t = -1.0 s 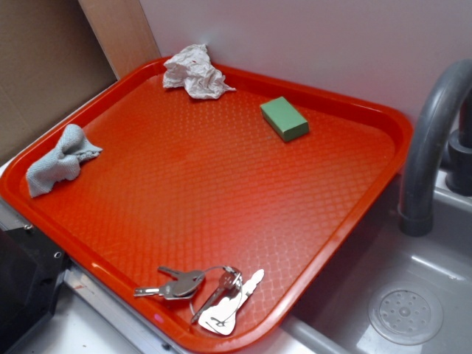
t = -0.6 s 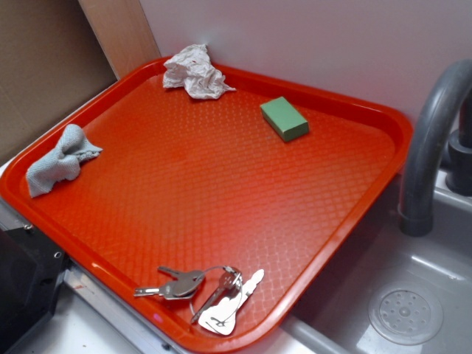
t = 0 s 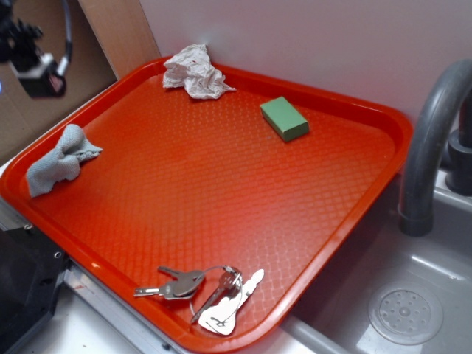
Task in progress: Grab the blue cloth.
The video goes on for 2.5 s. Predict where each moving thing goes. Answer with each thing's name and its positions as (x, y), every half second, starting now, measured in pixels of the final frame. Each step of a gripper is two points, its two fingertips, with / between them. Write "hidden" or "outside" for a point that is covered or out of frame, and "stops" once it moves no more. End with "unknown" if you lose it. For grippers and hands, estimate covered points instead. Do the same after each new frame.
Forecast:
blue cloth: (61, 160) (61, 161) (58, 167) (60, 171) (69, 134) (77, 97)
robot's right gripper: outside/(45, 86) (5, 120)/(54, 116) (17, 137)/(66, 134) (61, 159)/(98, 156) (58, 130)/(77, 129) (105, 46)/(120, 47)

